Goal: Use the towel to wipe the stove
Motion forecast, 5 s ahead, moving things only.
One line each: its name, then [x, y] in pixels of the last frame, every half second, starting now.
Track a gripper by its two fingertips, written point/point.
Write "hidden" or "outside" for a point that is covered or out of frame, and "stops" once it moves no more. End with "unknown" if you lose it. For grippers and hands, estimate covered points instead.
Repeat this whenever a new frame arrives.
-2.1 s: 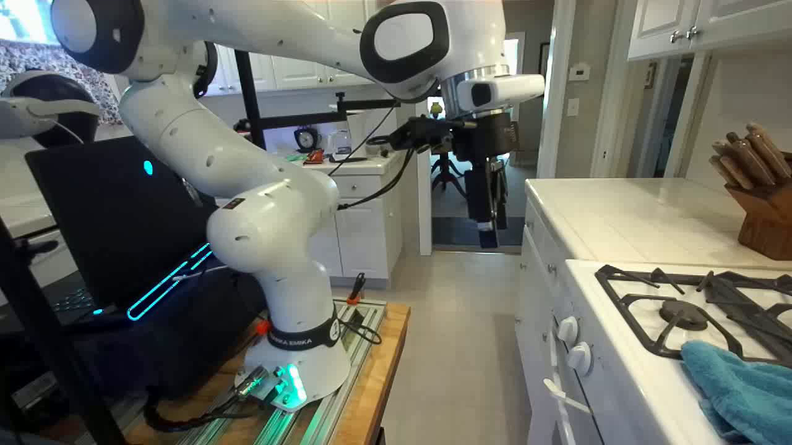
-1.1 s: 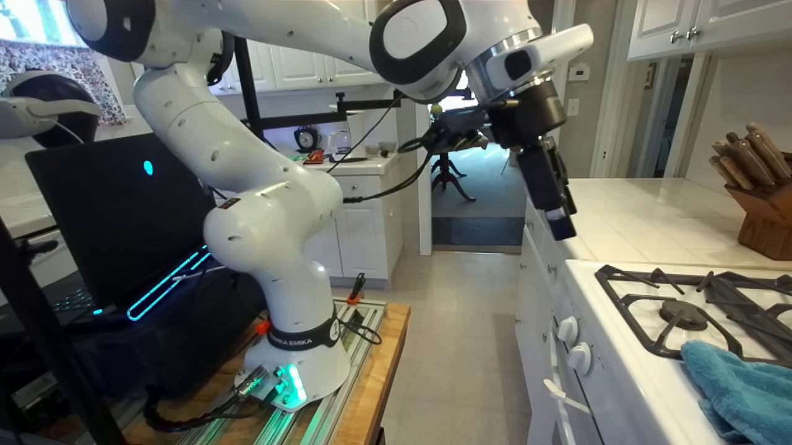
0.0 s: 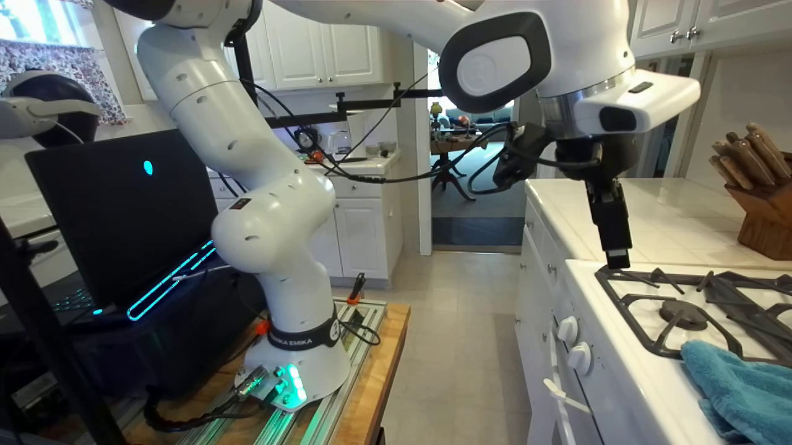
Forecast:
gripper: [620, 267]/[611, 230] [611, 262]/[594, 222] [642, 295]/[614, 251] [681, 343]/[645, 296] [708, 365]/[666, 314] [703, 365]/[652, 315] [742, 402]/[685, 342] [760, 423]/[726, 361] [764, 426]/[744, 366] [752, 438]/[742, 393] [742, 419]/[738, 405]

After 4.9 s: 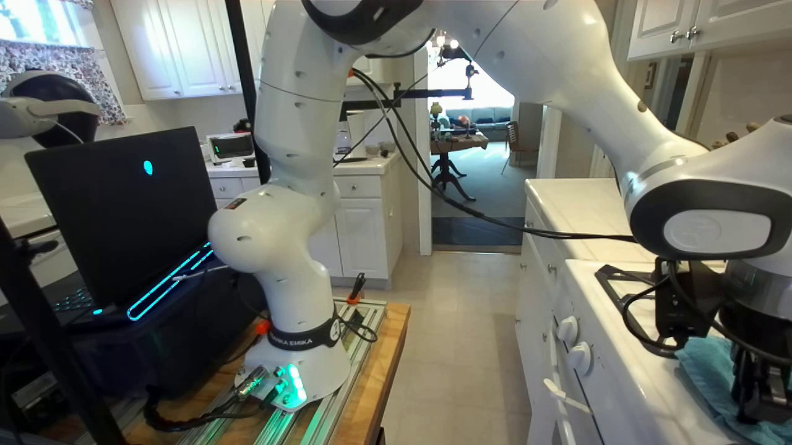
blue towel: [746, 393] [738, 391] [733, 391] [733, 391] [733, 391] [734, 391] [739, 389] [742, 384] [735, 387] [721, 392] [715, 393]
gripper: [748, 426]/[743, 403] [726, 409]/[726, 407] [723, 416]/[718, 406] [777, 423]/[751, 381] outside/[758, 387] [789, 437]/[763, 402] [773, 403]/[769, 397] outside/[791, 371] [736, 364]/[733, 359] [689, 396]/[687, 391] [684, 402]/[682, 396]

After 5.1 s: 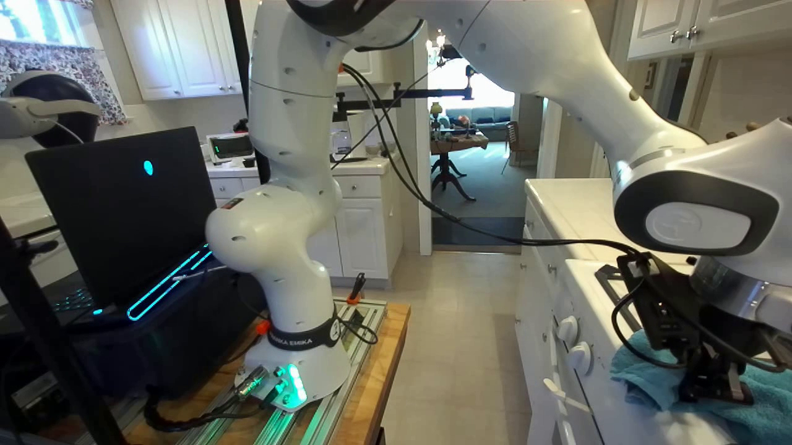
blue towel: [715, 393] [711, 380] [708, 372] [706, 399] [701, 393] [695, 378] [693, 372] [682, 364] [669, 350] [661, 339] [655, 330]
gripper: [684, 401]/[681, 396] [671, 380]/[668, 375] [662, 370]/[660, 365] [666, 402]/[663, 397] [659, 394]/[656, 388] [645, 369]/[641, 365] [632, 350]/[628, 346] [626, 339]/[622, 335] [617, 325]/[614, 322] [613, 317]/[610, 314] [607, 308]/[604, 305]

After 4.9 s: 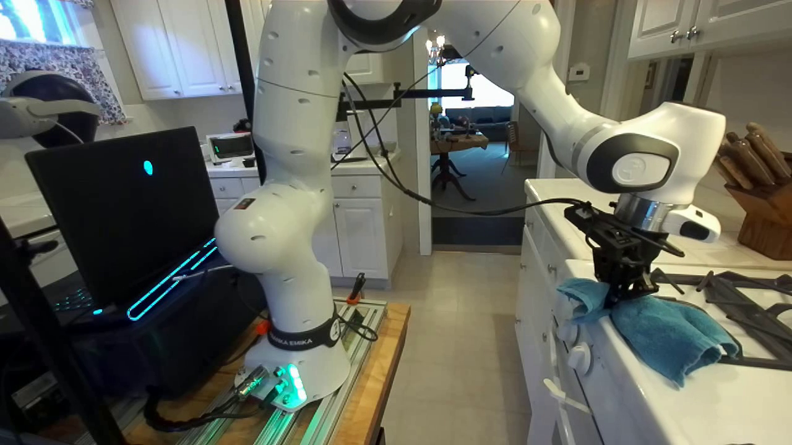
blue towel: [653, 329] [662, 340] [668, 360] [671, 393] [674, 426] hidden hidden hidden hidden [674, 440] [675, 423]
gripper: [607, 309]/[605, 306] [607, 309]/[605, 306] [628, 343]/[626, 339] [642, 384]/[640, 379] [629, 440]/[628, 434] outside outside outside outside outside [709, 420]/[709, 414]

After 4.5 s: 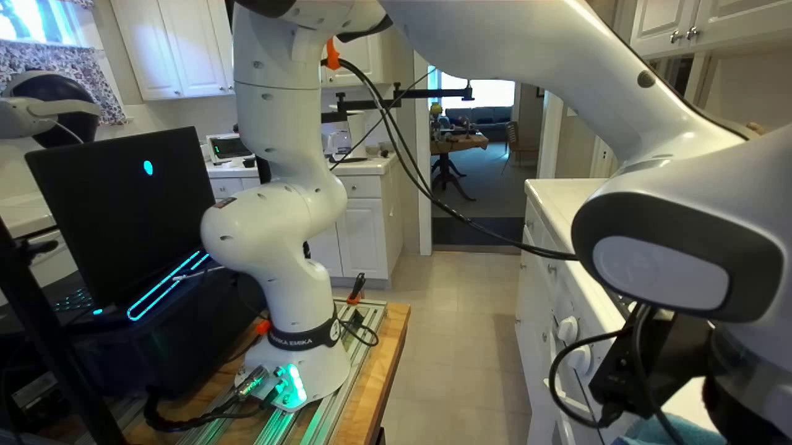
blue towel: [674, 440] [675, 422] [678, 406] [698, 401] [728, 405] [745, 406] [750, 405] [731, 399] [712, 396] stops
gripper: outside [706, 416]/[706, 411] [687, 392]/[686, 387] [718, 405]/[715, 399] [756, 411]/[751, 405] [788, 409]/[782, 403] outside/[789, 400] [747, 390]/[742, 385] [704, 384]/[700, 379] [712, 393]/[698, 373] [741, 390]/[702, 341]

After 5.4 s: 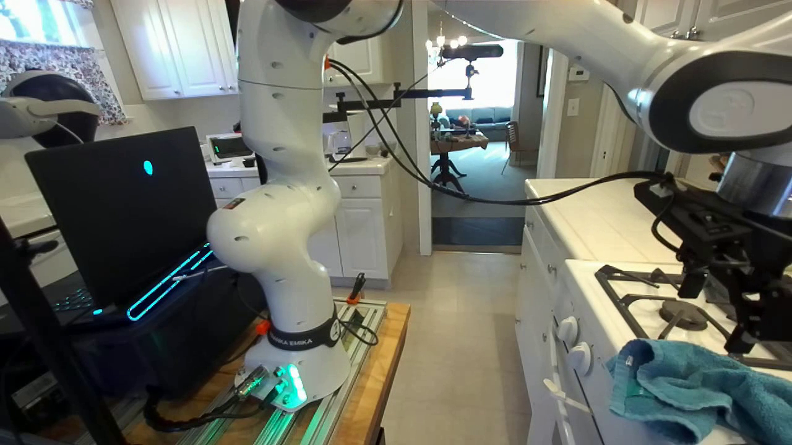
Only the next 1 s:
gripper: [735, 351]/[689, 302] [720, 322]/[671, 279] [714, 312]/[666, 270]

